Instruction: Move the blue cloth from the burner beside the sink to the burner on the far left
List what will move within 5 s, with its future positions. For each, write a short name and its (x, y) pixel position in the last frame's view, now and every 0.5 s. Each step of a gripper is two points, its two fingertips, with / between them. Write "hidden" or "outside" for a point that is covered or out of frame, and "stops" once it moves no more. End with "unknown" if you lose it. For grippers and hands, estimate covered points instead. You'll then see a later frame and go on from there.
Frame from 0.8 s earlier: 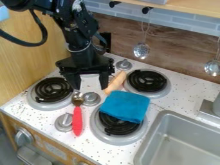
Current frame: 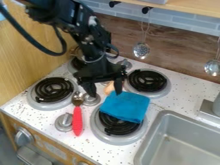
blue cloth: (125, 106) (125, 106) (125, 106) (126, 106) (126, 106) (126, 105) (124, 96) (106, 77) (80, 65) (70, 70) (58, 72)
black robot gripper: (93, 97)/(118, 94) (103, 99)/(128, 98) (113, 100)/(137, 102) (118, 102)/(139, 104) (119, 104)/(136, 106) (120, 106)/(133, 107) (119, 95)/(128, 96) (101, 76)/(109, 76) (75, 64)/(83, 64) (66, 69)/(74, 69) (55, 71)/(62, 72)

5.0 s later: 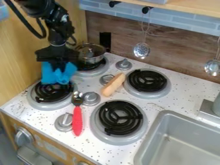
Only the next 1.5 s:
blue cloth: (58, 72) (54, 79) (53, 81) (52, 82)
black robot gripper: (55, 71)/(62, 72) (48, 76)/(60, 77) (54, 75)/(72, 76) (61, 67)/(83, 65)

